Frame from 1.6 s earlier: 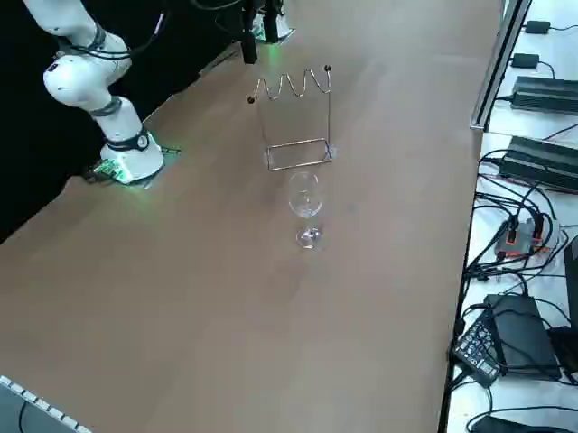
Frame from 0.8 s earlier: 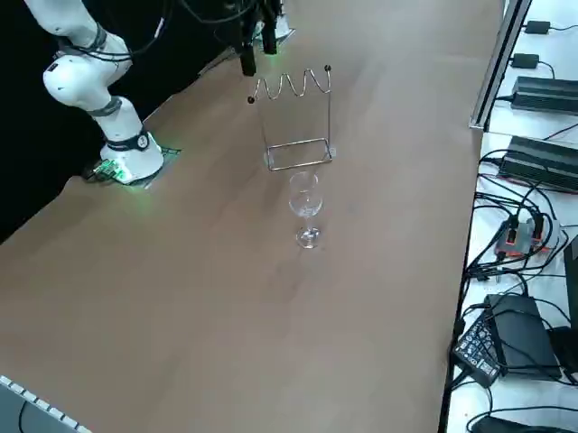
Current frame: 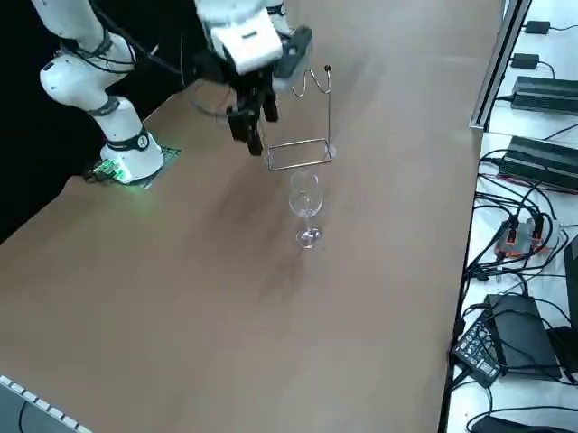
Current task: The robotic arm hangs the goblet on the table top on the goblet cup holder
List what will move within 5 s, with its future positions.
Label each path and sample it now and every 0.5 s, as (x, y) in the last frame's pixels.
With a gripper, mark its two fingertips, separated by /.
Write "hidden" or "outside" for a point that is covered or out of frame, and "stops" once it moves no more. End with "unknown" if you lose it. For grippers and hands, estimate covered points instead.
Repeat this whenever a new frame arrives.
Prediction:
black two-finger gripper: (256, 154)/(272, 121) (257, 189)/(265, 155) (257, 224)/(257, 189) (268, 246)/(257, 212) (282, 263)/(258, 232) (294, 251)/(269, 225) (306, 238)/(280, 218) (311, 234)/(286, 217) (316, 230)/(291, 216) (320, 227)/(296, 216) (321, 226)/(298, 216)

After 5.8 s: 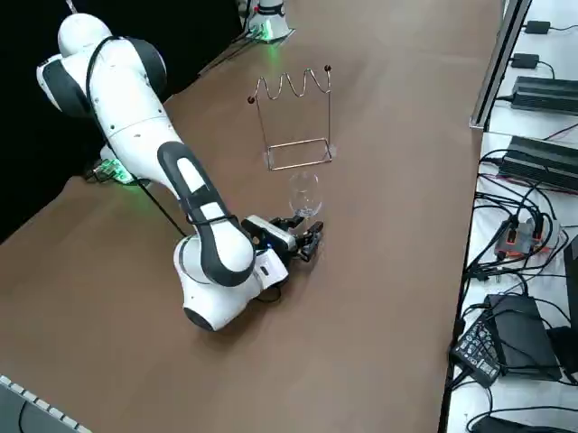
clear glass goblet: (306, 207) (306, 207) (306, 207) (307, 207) (308, 207) (309, 207) (318, 202) (329, 196) (336, 184) (340, 174) (341, 166)
black two-finger gripper: (322, 224)/(302, 217) (321, 224)/(302, 218) (321, 224)/(302, 218) (320, 224)/(305, 219) (319, 223)/(307, 219) (318, 223)/(310, 220) (321, 218)/(315, 214) (326, 212)/(320, 207) (319, 195)/(315, 189) (318, 176)/(315, 170) (319, 157)/(320, 151)

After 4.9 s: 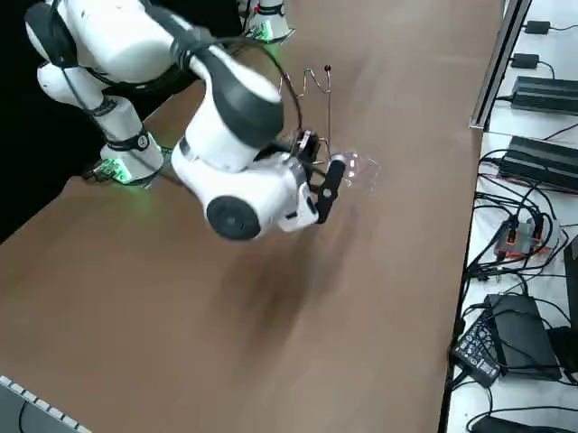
clear glass goblet: (341, 166) hidden hidden hidden hidden (319, 122) (318, 121) (317, 120) stops
black two-finger gripper: (320, 161)/(320, 155) (318, 143)/(321, 138) (317, 125)/(322, 121) (316, 111)/(322, 108) (314, 108)/(320, 106) (312, 106)/(319, 104) (311, 105)/(318, 103) (309, 103)/(320, 101) (306, 102)/(323, 99) (304, 99)/(324, 94) (301, 94)/(325, 88)

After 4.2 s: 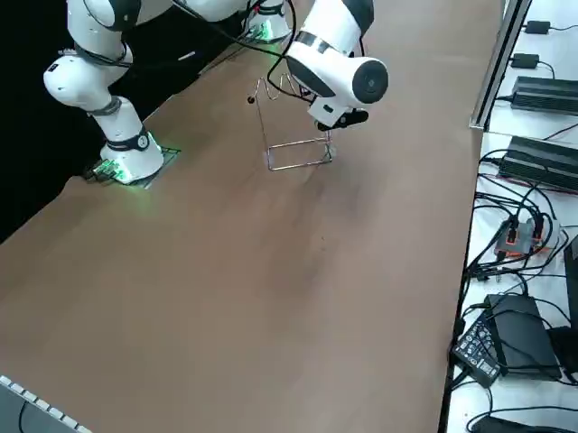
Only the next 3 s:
black two-finger gripper: (305, 101)/(324, 97) (302, 96)/(325, 91) (299, 91)/(325, 85) (305, 101)/(328, 82) (297, 94)/(318, 71) (275, 71)/(295, 50) (254, 49)/(273, 30)

